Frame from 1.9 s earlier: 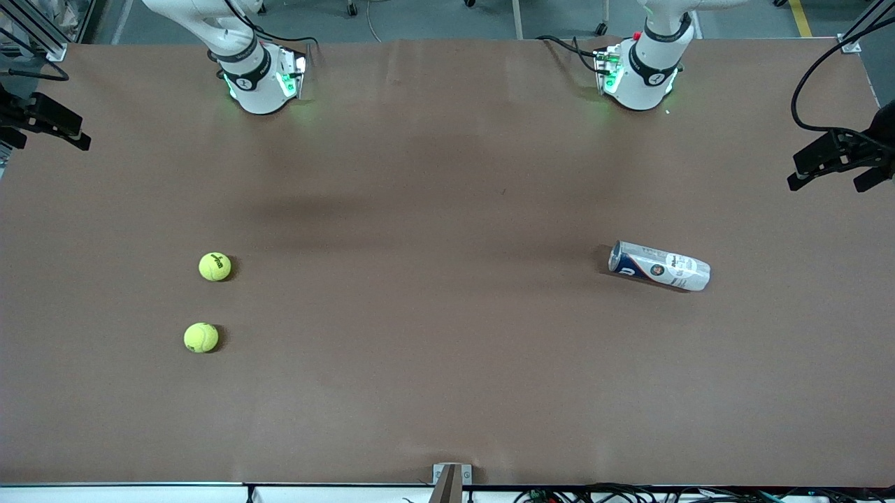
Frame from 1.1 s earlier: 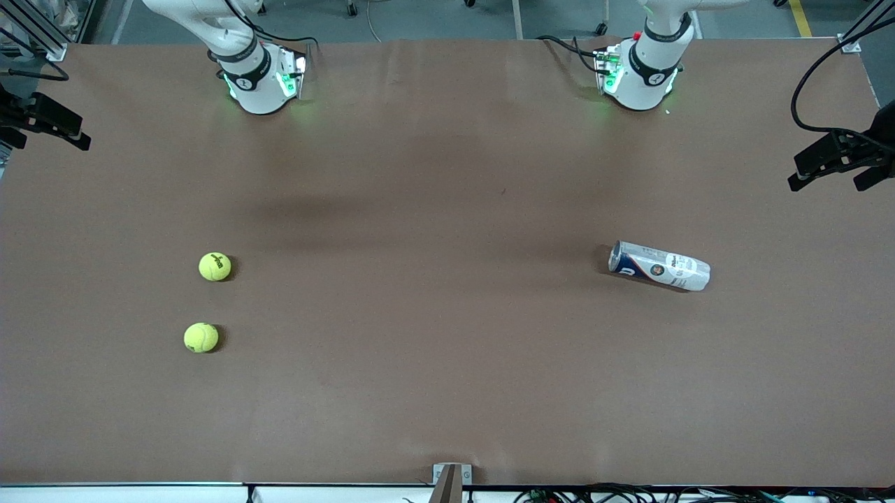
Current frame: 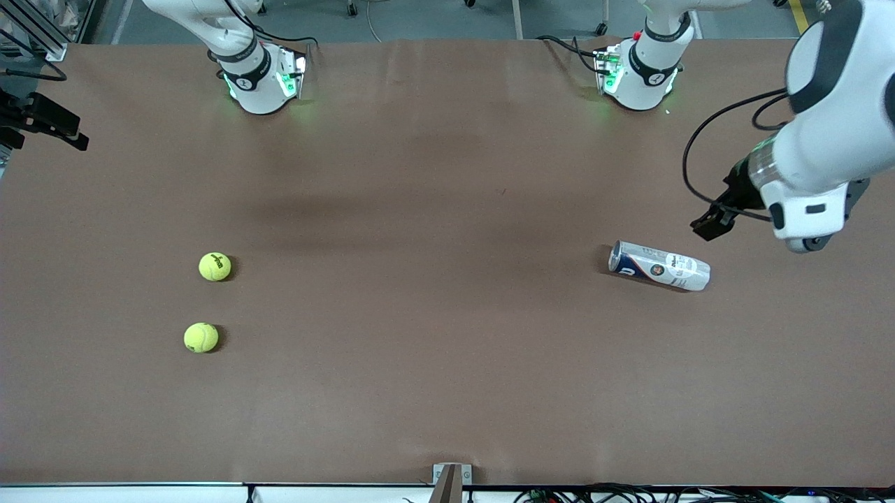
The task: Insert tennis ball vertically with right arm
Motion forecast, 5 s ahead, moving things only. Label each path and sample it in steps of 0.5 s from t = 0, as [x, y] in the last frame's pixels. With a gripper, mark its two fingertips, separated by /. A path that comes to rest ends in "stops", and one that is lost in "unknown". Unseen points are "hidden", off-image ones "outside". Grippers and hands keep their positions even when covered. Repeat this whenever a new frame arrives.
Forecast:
robot's left gripper: [697, 225]/[727, 185] [676, 260]/[690, 216] [668, 279]/[675, 238] [680, 287]/[682, 250] [678, 287]/[680, 252] [677, 285]/[680, 250] [672, 284]/[676, 250] [674, 285]/[679, 251] [673, 282]/[677, 256] [674, 282]/[677, 260] [687, 291]/[689, 268]
robot's right gripper: [25, 143]/[84, 145] [19, 143]/[80, 145] [15, 161]/[76, 165] [25, 178]/[85, 181] [28, 201]/[86, 205] [51, 242]/[103, 247] [62, 251]/[112, 256] [88, 268]/[134, 272] [130, 272]/[168, 277] [160, 267]/[195, 273] [177, 263]/[210, 272]

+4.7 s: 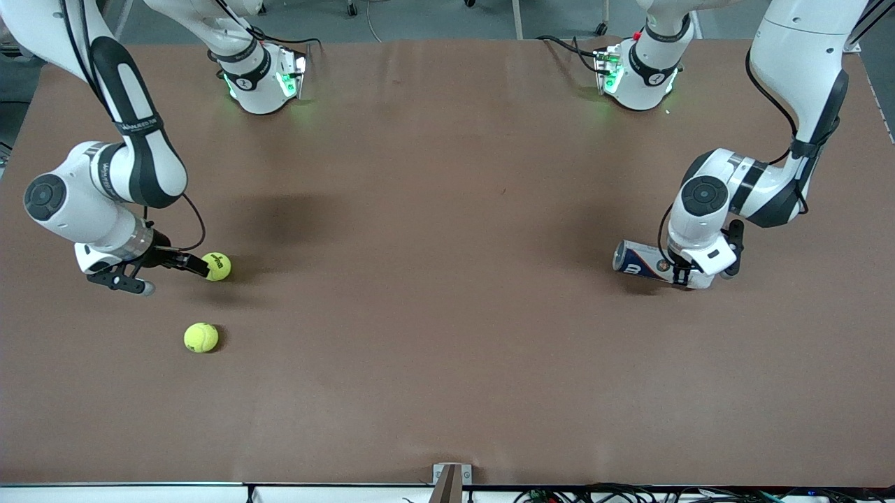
tennis ball can: [663, 264] [651, 275] [639, 287] [617, 286] [601, 282] [599, 283] [587, 280] [552, 277] [517, 274] [489, 272] [472, 270]
yellow tennis ball: [214, 265] [214, 265] [214, 265] [214, 265] [211, 266] [199, 270] [224, 272] [297, 260] [370, 249] [425, 246] [455, 257]
robot's left gripper: [677, 283]/[680, 260] [685, 297]/[686, 274] [659, 309]/[657, 285] [632, 306]/[629, 282] [619, 303]/[615, 277] [617, 306]/[612, 280] [605, 303]/[604, 277] [565, 296]/[561, 269] [517, 295]/[514, 268] [494, 299]/[491, 272] [469, 294]/[465, 267]
robot's right gripper: [170, 264]/[204, 272] [181, 261]/[214, 270] [188, 260]/[220, 269] [198, 260]/[223, 267] [201, 260]/[221, 266] [181, 264]/[203, 271] [213, 266]/[235, 277] [300, 253]/[320, 268] [374, 226]/[393, 245] [422, 236]/[437, 259] [448, 243]/[462, 266]

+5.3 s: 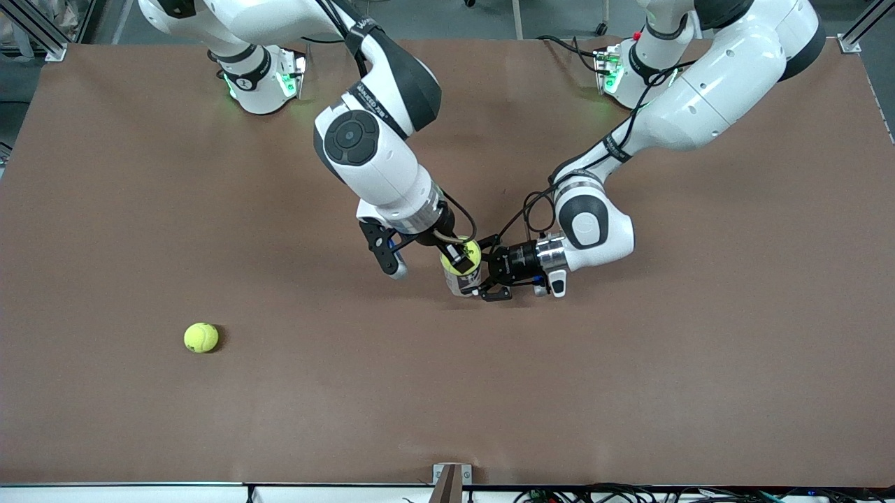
tennis ball can: [463, 268] [463, 267] [463, 267] [463, 267] [463, 267] [463, 267] [463, 268] [456, 266] [449, 266] stops
yellow tennis ball: [461, 256] [461, 258] [461, 263] [460, 267] [460, 267] [461, 269] [463, 272] [456, 271] [448, 270] stops
yellow tennis ball: [201, 337] [201, 337] [201, 337] [201, 337] [201, 337] [201, 337] [201, 337] [199, 337] [214, 330] [269, 302] [345, 265]
robot's left gripper: [462, 292]/[458, 264] [459, 291]/[455, 264] [459, 291]/[455, 264] [459, 292]/[455, 264] [459, 293]/[456, 264] [460, 293]/[456, 263] [460, 293]/[456, 264] [454, 293]/[450, 264] [446, 290]/[443, 261] stops
robot's right gripper: [453, 242]/[468, 265] [443, 240]/[466, 274] [376, 267]/[403, 300] [265, 299]/[297, 324] [226, 314]/[258, 332] [191, 321]/[226, 334] [174, 328]/[210, 338] [179, 333]/[203, 339] [191, 329]/[214, 335] [248, 298]/[270, 308] [336, 254]/[355, 272]

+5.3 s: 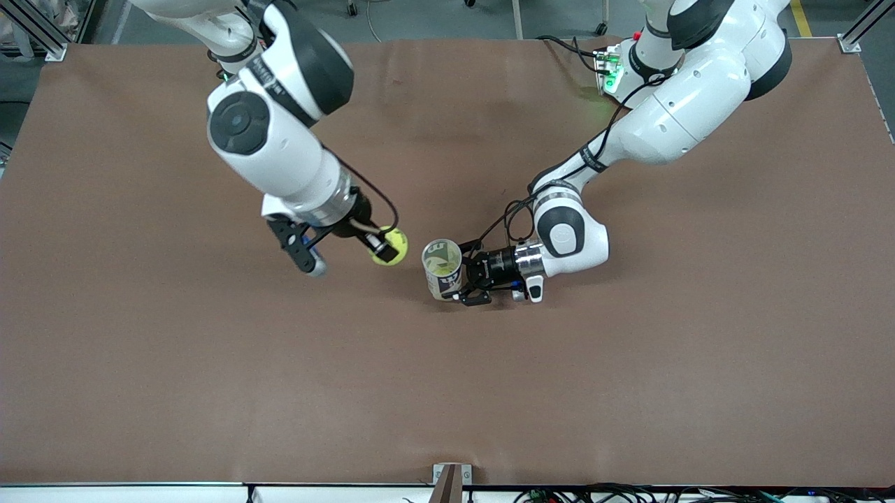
yellow tennis ball: [389, 247] [436, 242] [439, 252] [442, 259] [446, 265] [449, 270] stops
robot's left gripper: [442, 295]/[438, 266] [442, 295]/[438, 266] [442, 296]/[438, 266] [442, 296]/[439, 267] [443, 296]/[439, 267] [449, 299]/[445, 271] [452, 303]/[447, 267] [452, 307]/[447, 271] [456, 304]/[450, 268] [473, 305]/[466, 269] [494, 305]/[488, 269]
robot's right gripper: [376, 233]/[394, 254] [424, 228]/[441, 248] [428, 239]/[444, 259] [411, 242]/[436, 274] [286, 283]/[320, 309] [132, 288]/[180, 296] [63, 274]/[115, 277] [79, 264]/[133, 267] [76, 253]/[131, 251] [36, 238]/[97, 234] [31, 203]/[93, 200]

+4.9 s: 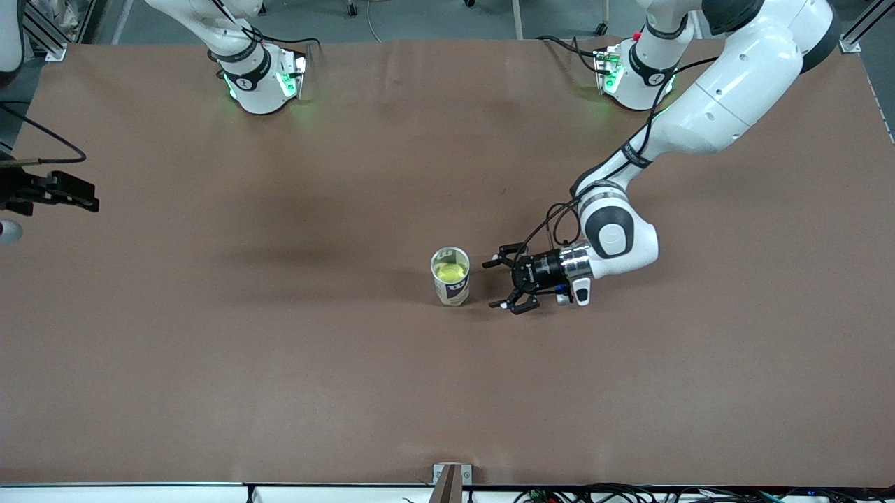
robot's left gripper: [489, 305]/[483, 268] [530, 310]/[530, 276] [597, 319]/[610, 294] [666, 307]/[692, 286] [741, 290]/[770, 265] [778, 262]/[809, 235] [785, 243]/[823, 221] [798, 231]/[847, 217] [801, 227]/[853, 217] stops
robot's right gripper: [33, 209]/[95, 206] [26, 182]/[86, 178] [23, 164]/[85, 160] [24, 152]/[87, 147] [20, 149]/[80, 144] [27, 150]/[88, 144] stops

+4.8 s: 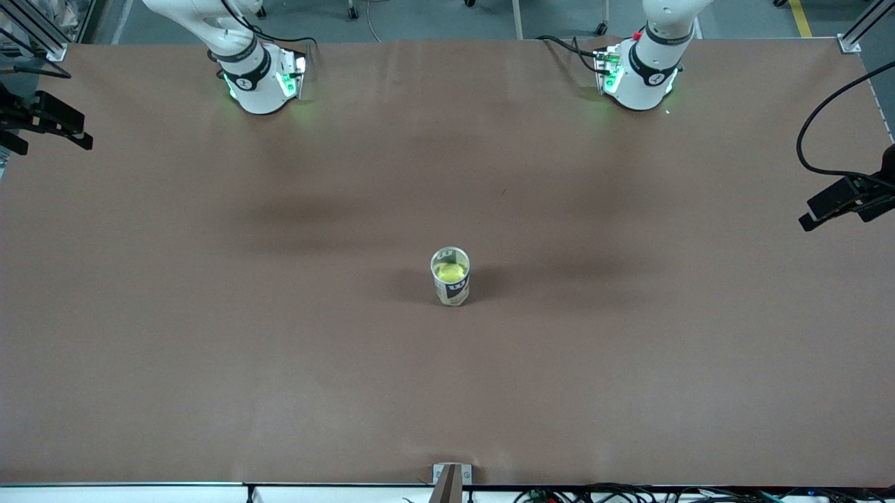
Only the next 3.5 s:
robot's left gripper: [805, 226]/[858, 218] [802, 226]/[856, 218] [801, 224]/[857, 216] [796, 224]/[852, 216] [798, 224]/[854, 215] [803, 222]/[859, 214] [793, 195]/[853, 194] [790, 195]/[849, 194]

